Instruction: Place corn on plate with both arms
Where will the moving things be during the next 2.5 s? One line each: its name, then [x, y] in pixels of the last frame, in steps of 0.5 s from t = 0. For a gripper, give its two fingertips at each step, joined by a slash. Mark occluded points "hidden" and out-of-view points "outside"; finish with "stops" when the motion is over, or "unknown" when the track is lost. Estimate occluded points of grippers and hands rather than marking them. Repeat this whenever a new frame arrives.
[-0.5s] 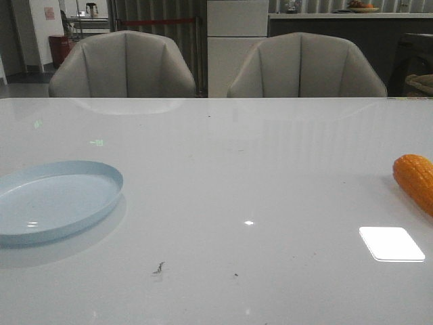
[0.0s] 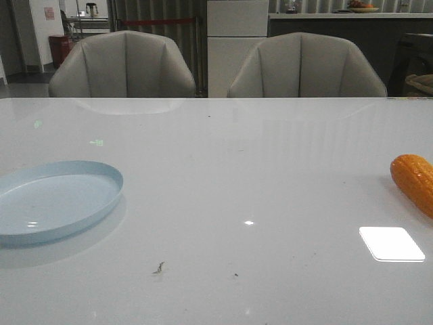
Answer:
robot's right gripper: outside outside outside outside outside [422, 76]/outside

